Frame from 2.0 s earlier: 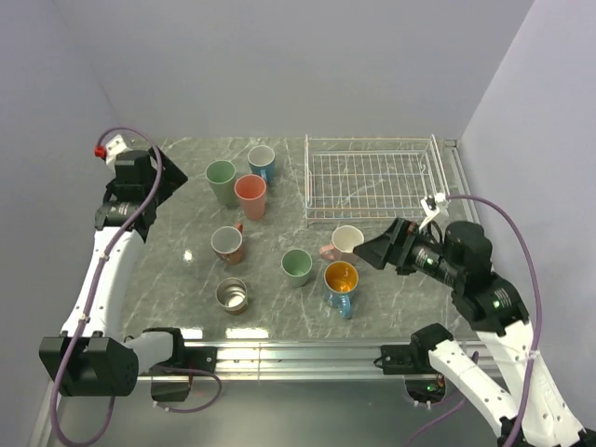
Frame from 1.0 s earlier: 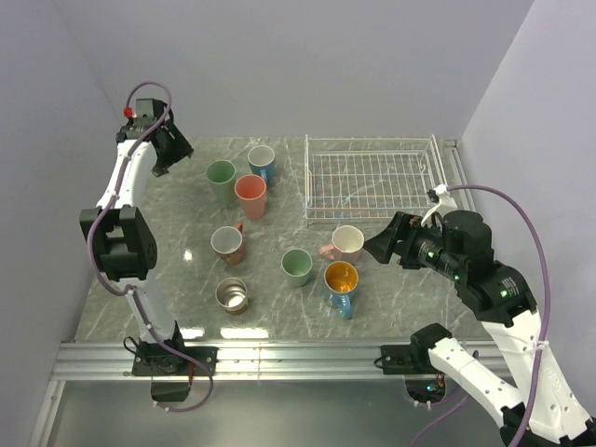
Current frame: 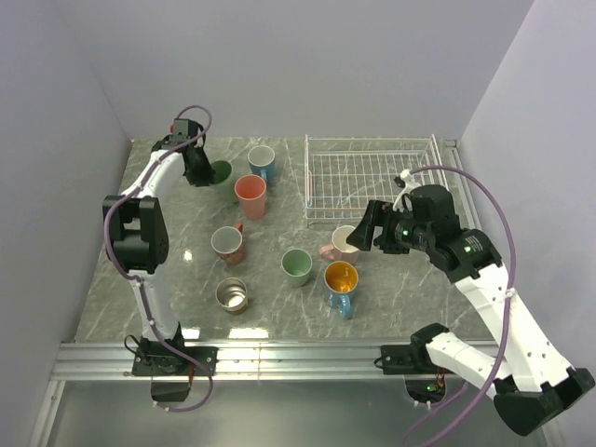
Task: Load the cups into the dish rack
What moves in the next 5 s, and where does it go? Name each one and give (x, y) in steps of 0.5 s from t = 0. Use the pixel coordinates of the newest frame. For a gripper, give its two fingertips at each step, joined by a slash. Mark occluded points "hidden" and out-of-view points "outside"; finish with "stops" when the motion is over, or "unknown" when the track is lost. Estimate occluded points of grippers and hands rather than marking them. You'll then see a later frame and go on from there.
tall green cup: (223, 183) (218, 160) (226, 140) (248, 140) (259, 144) (264, 145) (268, 146) (290, 137) (339, 110) (340, 157) (325, 163)
robot's left gripper: (211, 184)/(213, 183) (197, 167)/(197, 166) (219, 139)/(220, 138) (239, 141)/(239, 141) (254, 146)/(254, 146) (253, 146)/(253, 146) (257, 151)/(257, 151) (242, 171)/(253, 162) (215, 189)/(233, 179) (210, 200)/(228, 191) (213, 208)/(230, 200)
robot's right gripper: (347, 239)/(373, 242) (336, 211)/(363, 215) (300, 171)/(315, 182) (281, 135)/(285, 155) (272, 126)/(275, 145) (267, 134)/(270, 150) (268, 136)/(272, 153) (294, 126)/(302, 142) (341, 94)/(364, 107) (333, 148)/(357, 154) (319, 157)/(342, 161)

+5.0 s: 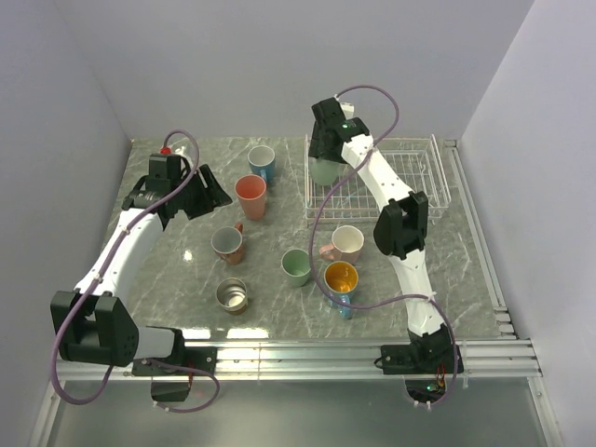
tall coral cup: (251, 196) (251, 196) (251, 196) (251, 196) (251, 196) (254, 192) (256, 175) (268, 159) (267, 160) stops
robot's left gripper: (213, 208)/(230, 200) (213, 206)/(230, 197) (214, 204)/(231, 195) (216, 198)/(232, 191) (229, 201)/(244, 194) (238, 189)/(238, 189) (229, 172)/(229, 172) (248, 161)/(248, 161) (247, 161)/(247, 161) (246, 165)/(246, 165) (247, 166)/(247, 166)
robot's right gripper: (319, 157)/(342, 161) (316, 148)/(339, 153) (315, 151)/(343, 156) (324, 109)/(356, 119) (361, 197)/(393, 207) (356, 202)/(388, 211) (330, 180)/(358, 188) (294, 157)/(309, 171) (288, 151)/(298, 168) (284, 148)/(290, 166) (275, 154)/(281, 172)

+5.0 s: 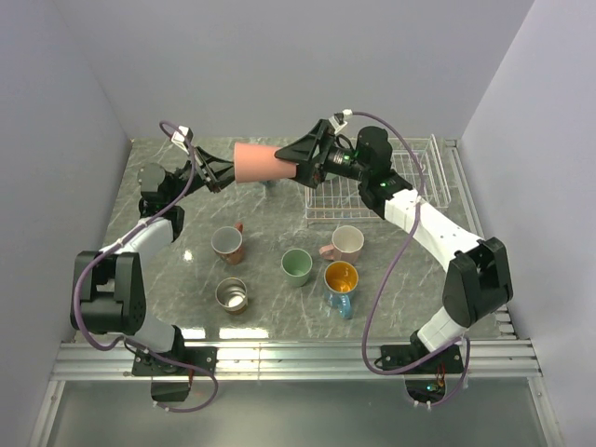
tall coral cup: (264, 163) (264, 159) (277, 160) (324, 184) (344, 190) (335, 190) (325, 191) stops
robot's left gripper: (247, 166)/(247, 166) (250, 165)/(250, 165) (255, 178)/(257, 172) (241, 182)/(249, 176) (245, 197)/(255, 193) (239, 201)/(249, 197) (238, 200)/(247, 197) (232, 206)/(242, 202) (221, 207)/(232, 203) (226, 232)/(237, 230) (238, 243)/(249, 242)
robot's right gripper: (275, 154)/(281, 172) (278, 151)/(283, 165) (292, 148)/(299, 161) (347, 153)/(368, 162) (339, 176)/(363, 180) (328, 180)/(351, 181) (318, 182)/(341, 182) (314, 182)/(340, 183) (318, 171)/(350, 173) (340, 174)/(376, 178) (347, 190)/(382, 193)

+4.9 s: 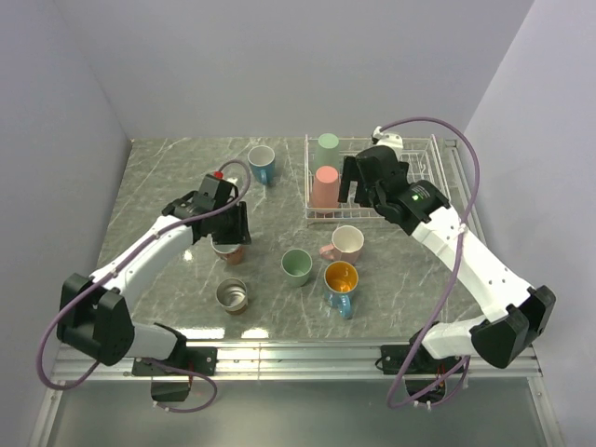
patterned coral mug: (229, 244) (229, 241) (232, 220) (245, 196) (247, 169) (255, 169) (256, 168) (255, 168) (252, 163) (252, 165) (274, 159)
robot's left gripper: (238, 241)/(250, 240) (238, 245)/(246, 245) (240, 241)/(240, 241) (256, 194)/(256, 194) (245, 170)/(245, 170) (241, 165)/(241, 164) (240, 162)/(240, 162) (241, 161)/(240, 161) (239, 158)/(239, 158) (242, 160)/(244, 154) (241, 168)/(245, 160)
robot's right gripper: (346, 189)/(381, 193) (349, 194)/(384, 198) (349, 194)/(384, 198) (315, 190)/(346, 191) (274, 170)/(294, 175) (265, 171)/(281, 177) (263, 159)/(275, 169) (261, 160)/(272, 171) (254, 160)/(263, 168) (255, 159)/(265, 168) (282, 143)/(290, 152)

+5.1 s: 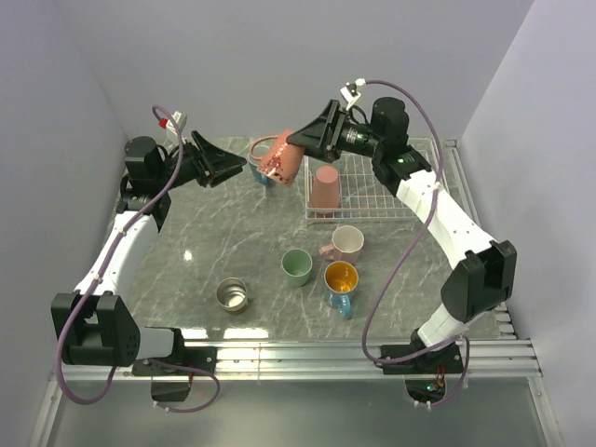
patterned coral mug: (280, 157) (345, 137) (362, 153) (355, 153) (360, 156) (358, 158) (352, 161) (348, 165) stops
robot's left gripper: (241, 168)/(245, 159) (244, 173)/(249, 166) (246, 190)/(252, 183) (244, 195)/(251, 189) (242, 203)/(249, 197) (243, 205)/(250, 199) (245, 208)/(252, 203) (244, 211)/(251, 205) (240, 207)/(248, 200) (235, 180)/(244, 173) (241, 163)/(251, 158)
robot's right gripper: (287, 139)/(294, 148) (352, 119)/(361, 131) (367, 135)/(381, 147) (358, 131)/(377, 139) (359, 141)/(378, 147) (359, 140)/(376, 148) (347, 148)/(366, 156) (340, 157)/(366, 165) (362, 138)/(392, 150) (370, 186)/(401, 197) (376, 203)/(407, 213)

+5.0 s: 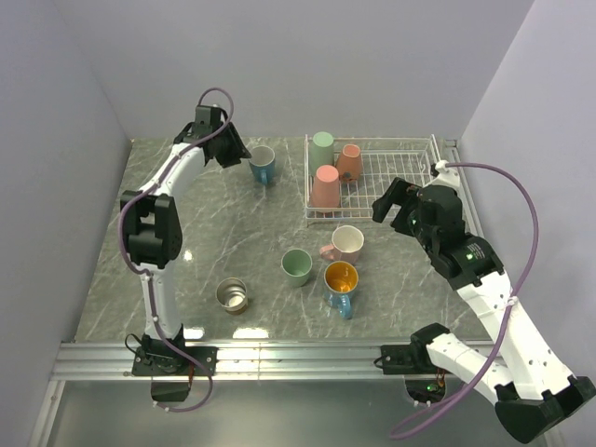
blue flower mug: (262, 164) (261, 165) (260, 168) (259, 165) (265, 154) (272, 159) (276, 154) (276, 153) (284, 150) (343, 141) (359, 182)
robot's left gripper: (241, 162)/(250, 156) (247, 162)/(256, 159) (249, 168)/(250, 167) (244, 168)/(244, 167) (255, 161)/(255, 160) (268, 162)/(268, 162) (273, 161)/(273, 161) (275, 156)/(275, 155) (282, 174)/(282, 161) (264, 182)/(268, 169) (249, 206)/(256, 196)
robot's right gripper: (376, 203)/(408, 214) (376, 208)/(408, 219) (373, 209)/(405, 219) (328, 192)/(352, 201) (279, 182)/(292, 195) (263, 168)/(275, 180) (263, 168)/(268, 176) (263, 167)/(264, 169) (271, 170)/(272, 172) (332, 162)/(335, 165) (356, 200)/(360, 202)

